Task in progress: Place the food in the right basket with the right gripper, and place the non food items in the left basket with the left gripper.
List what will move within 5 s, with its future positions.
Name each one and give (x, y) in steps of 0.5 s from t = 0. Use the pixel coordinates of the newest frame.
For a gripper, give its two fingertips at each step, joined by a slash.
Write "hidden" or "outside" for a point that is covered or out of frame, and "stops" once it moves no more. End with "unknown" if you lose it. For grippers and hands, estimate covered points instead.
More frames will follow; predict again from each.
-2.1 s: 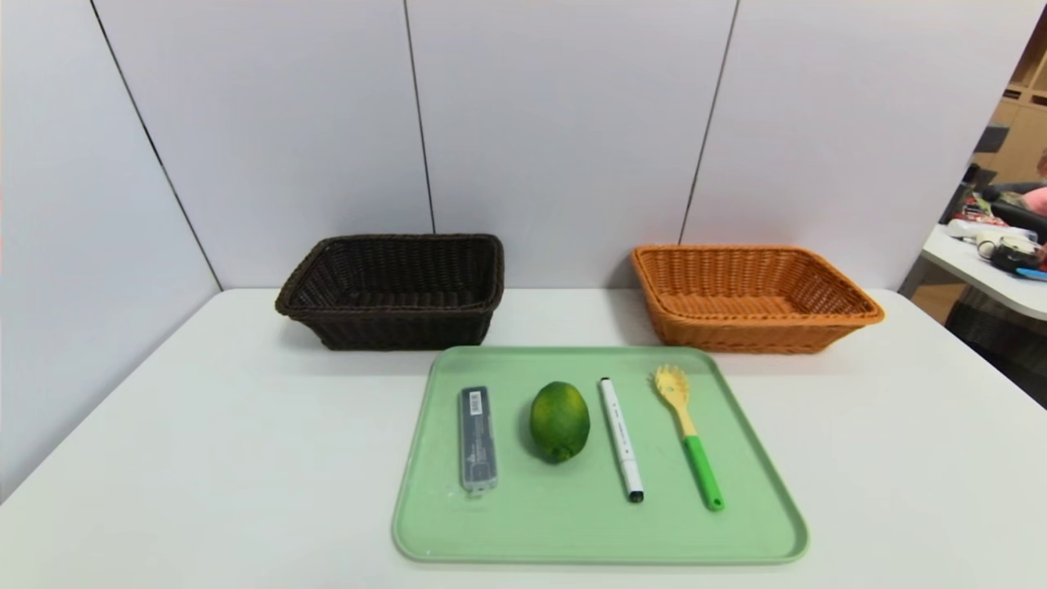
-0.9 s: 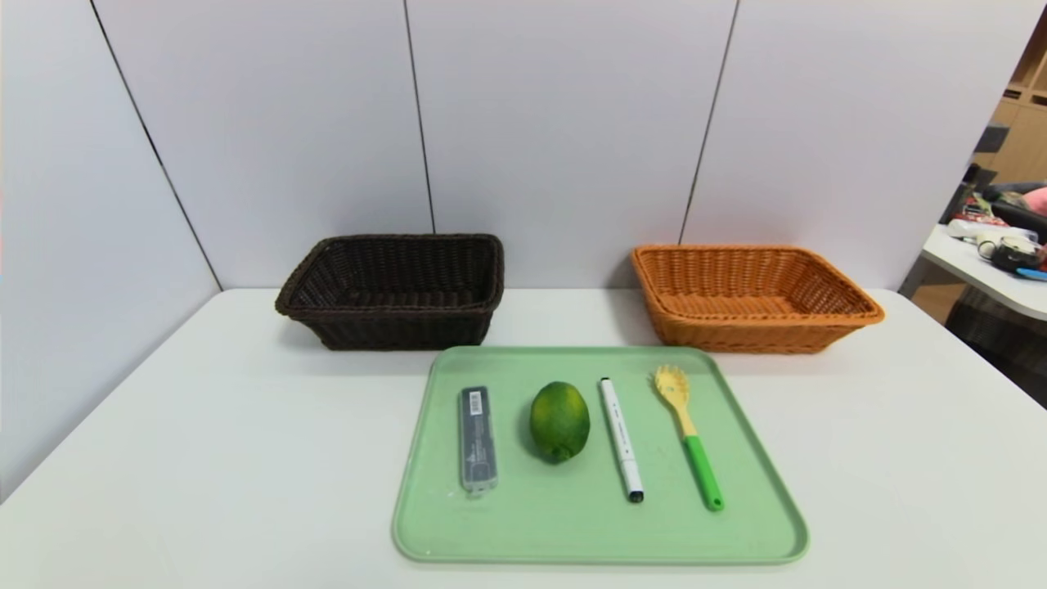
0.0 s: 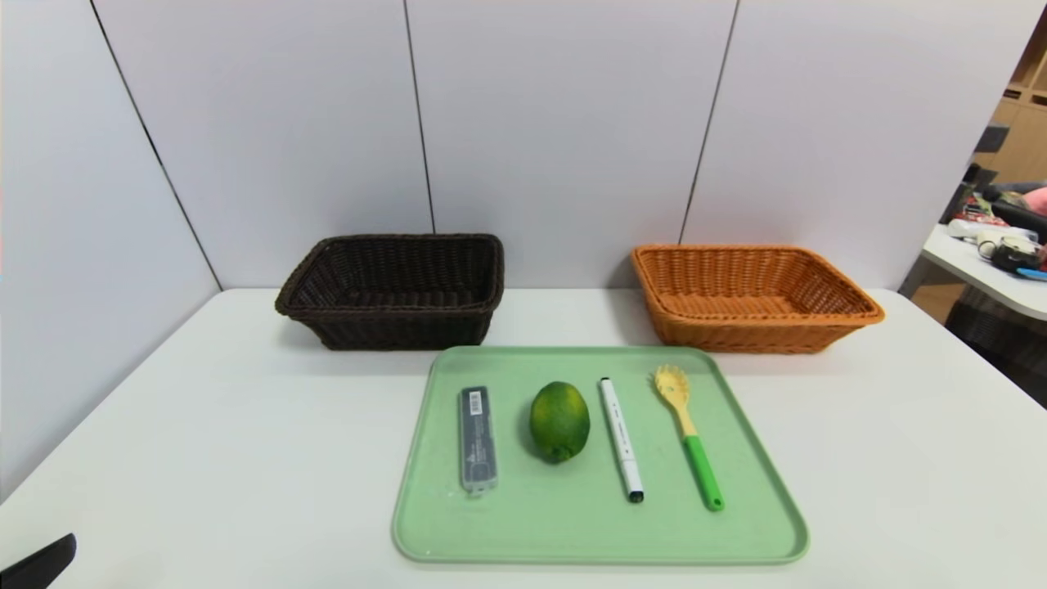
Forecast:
robot's left gripper: outside/(64, 545) (75, 449)/(175, 472) (242, 433)/(323, 458) (332, 428)/(417, 440) (370, 424)/(459, 433) (393, 424)/(484, 432) (435, 416)/(528, 415) (442, 431)/(530, 427) (432, 429)/(518, 424) (433, 434)/(517, 430) (432, 436)/(515, 432)
robot's right gripper: outside (1003, 512)/outside (917, 488)/(996, 465) (828, 452)/(901, 435) (775, 438)/(859, 430) (748, 446)/(832, 434) (744, 448)/(827, 435) (744, 449)/(828, 436) (747, 452)/(831, 439) (750, 456)/(835, 444) (754, 459)/(840, 447)

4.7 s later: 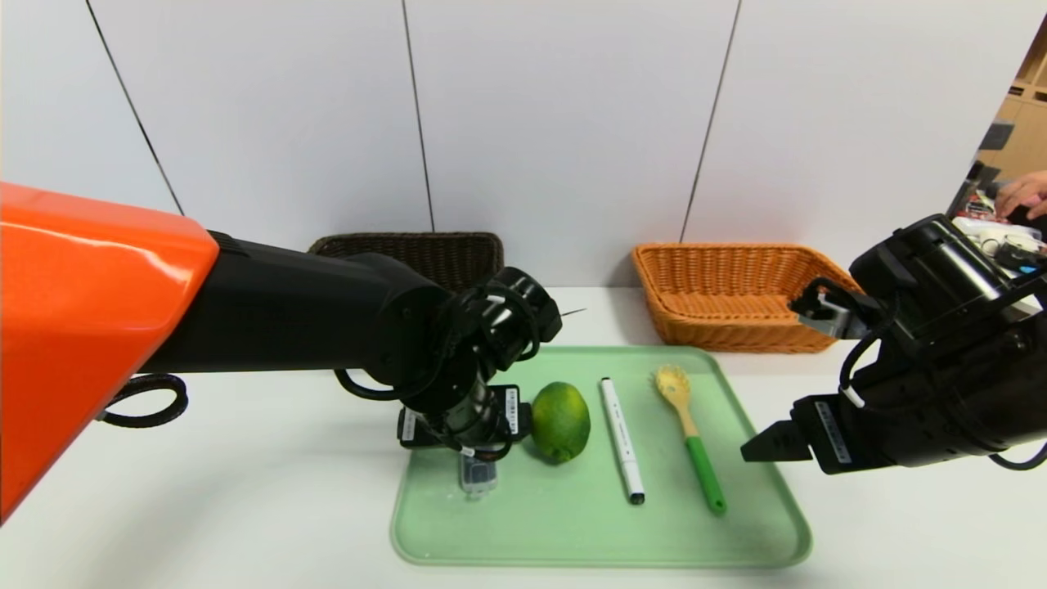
gray plastic case: (476, 440) (476, 440) (476, 440) (476, 440) (446, 402) (415, 362) (376, 304) (351, 272) (347, 260) (357, 264) (368, 296)
robot's left gripper: (432, 434)/(516, 430) (432, 436)/(515, 433) (433, 435)/(515, 432) (444, 436)/(501, 435) (459, 438)/(485, 437) (427, 390)/(455, 391) (361, 297)/(388, 301) (350, 257)/(368, 270) (340, 242)/(350, 260) (360, 256)/(367, 274) (364, 255)/(376, 284)
robot's right gripper: (751, 457)/(837, 445) (755, 460)/(841, 448) (757, 460)/(842, 448) (757, 460)/(842, 447) (758, 459)/(844, 447) (762, 459)/(849, 447) (766, 463)/(852, 450) (769, 477)/(856, 463) (764, 471)/(850, 458) stops

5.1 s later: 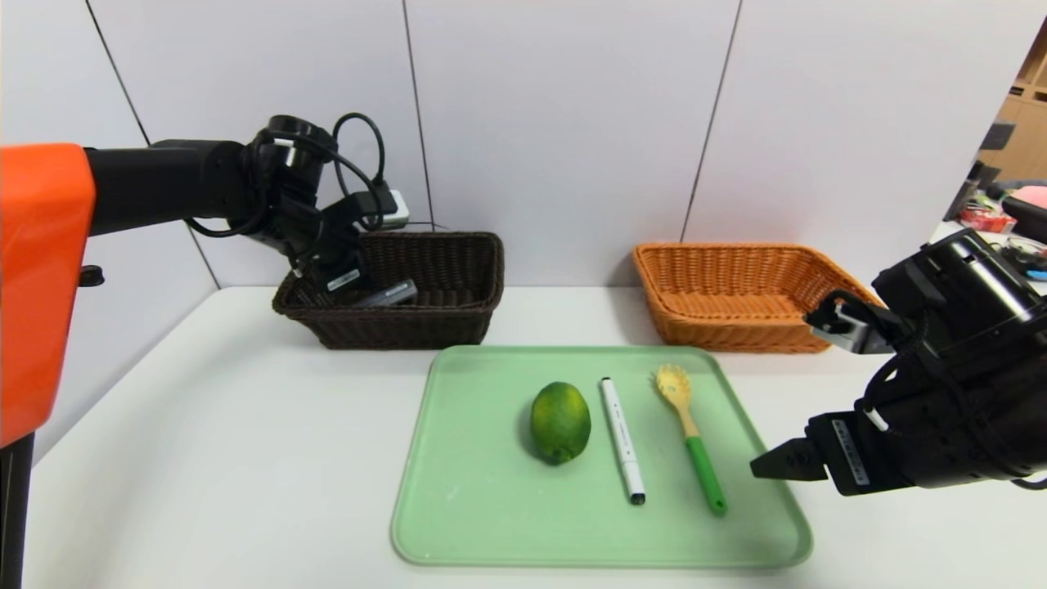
green lime: (560, 420) (560, 420) (560, 420) (560, 420) (560, 420) (560, 420) (560, 420) (564, 412) (585, 368) (605, 325) (667, 273)
robot's left gripper: (364, 252)/(377, 284) (354, 235)/(380, 277) (314, 256)/(373, 282) (270, 384)/(354, 396) (278, 425)/(370, 429) (277, 431)/(370, 436) (276, 432)/(369, 437) (275, 434)/(368, 439) stops
robot's right gripper: (761, 473)/(846, 459) (759, 468)/(844, 455) (747, 450)/(830, 437) (715, 427)/(797, 411) (626, 413)/(708, 388) (545, 413)/(630, 384) (515, 435)/(596, 402) (519, 442)/(596, 410) (539, 435)/(584, 416) (558, 361)/(605, 352) (646, 274)/(693, 275)

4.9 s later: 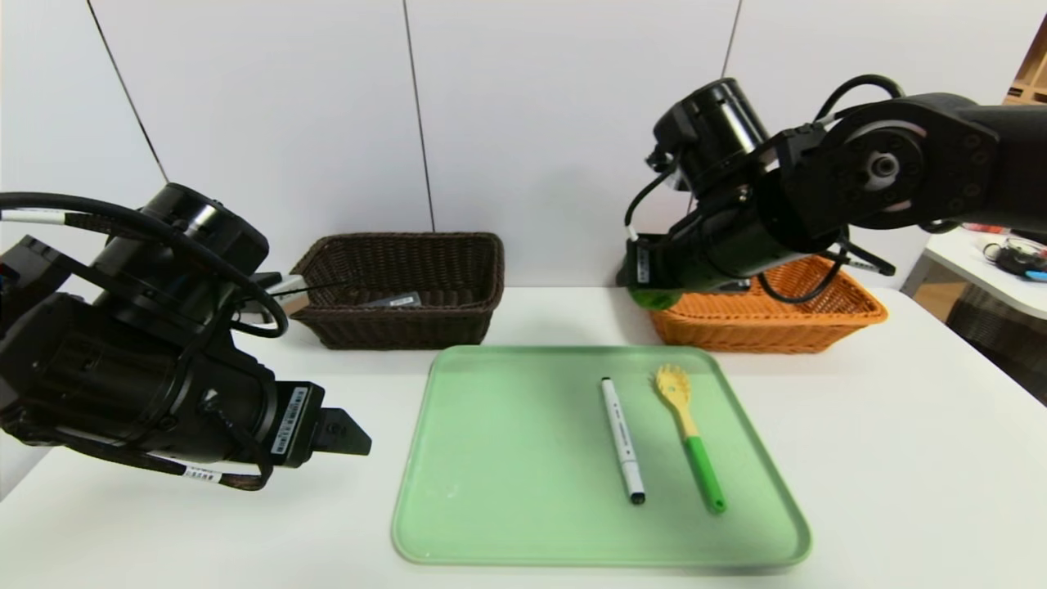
green lime: (656, 276) (732, 256) (748, 264) (758, 277) (752, 294) (732, 292) stops
robot's left gripper: (271, 439)/(364, 445) (279, 433)/(370, 439) (278, 436)/(370, 442) (278, 440)/(370, 446) (279, 438)/(370, 444) (284, 421)/(375, 426) (326, 392)/(421, 401) (392, 390)/(489, 396) (451, 399)/(546, 403) (501, 422)/(594, 432) (526, 422)/(617, 437)
robot's right gripper: (632, 282)/(679, 281) (710, 260)/(756, 259) (734, 261)/(776, 260) (742, 282)/(781, 280) (733, 288)/(787, 286) (735, 275)/(799, 273) (768, 248)/(849, 252) (792, 297)/(885, 299) (813, 372)/(913, 368) (812, 386)/(913, 385) (814, 398)/(917, 397)

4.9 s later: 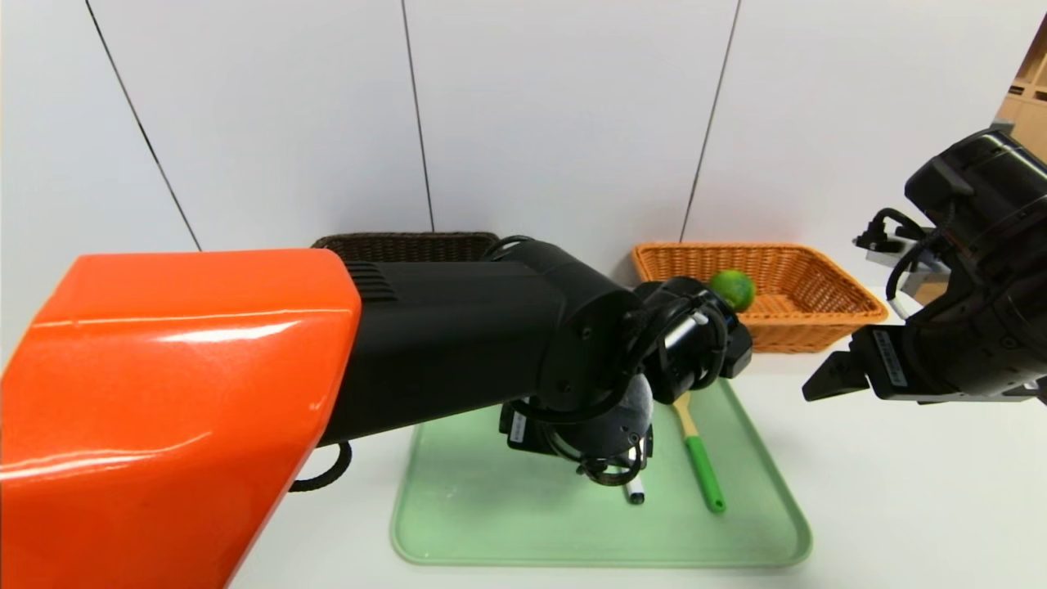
robot's left gripper: (526, 424)/(618, 439) (565, 405)/(657, 426) (603, 416)/(644, 427) (620, 429)/(622, 430) (613, 433)/(619, 435) (592, 422)/(648, 439) (582, 420)/(657, 441) (571, 419)/(651, 440) (563, 416)/(646, 435) (560, 421)/(643, 438) (558, 423)/(641, 439)

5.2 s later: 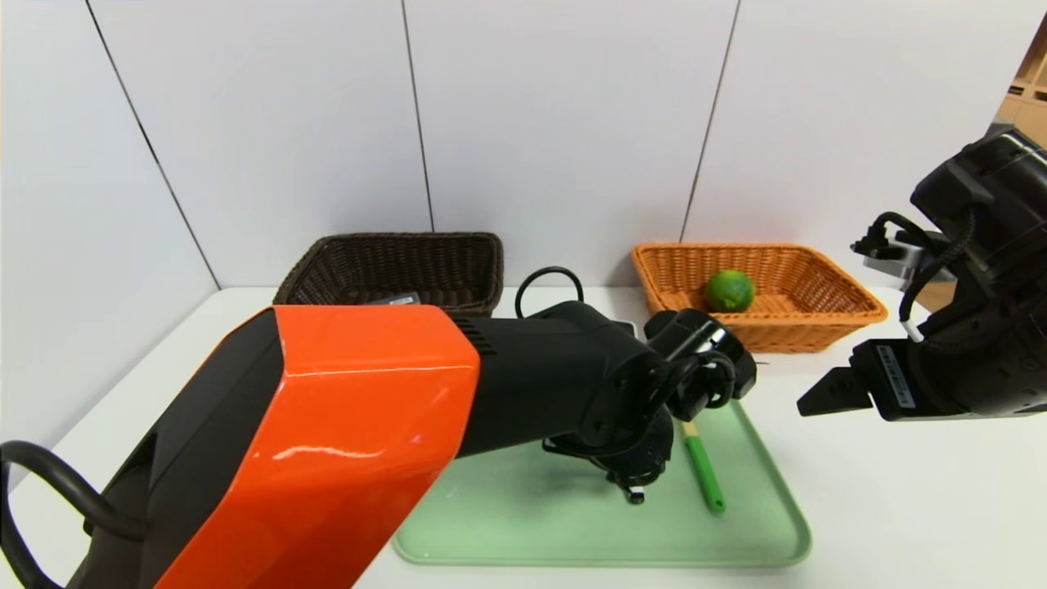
white marker pen: (622, 438) (622, 438) (622, 438) (622, 438) (622, 438) (622, 438) (619, 438) (602, 440) (570, 399) (493, 315) (428, 272)
robot's left gripper: (556, 424)/(639, 439) (555, 425)/(639, 437) (562, 433)/(647, 445) (568, 429)/(653, 440) (570, 416)/(652, 426) (564, 411)/(643, 420) (580, 416)/(625, 421) (597, 420)/(605, 421) (571, 386)/(579, 387) (494, 298)/(502, 300) (444, 253)/(449, 257)

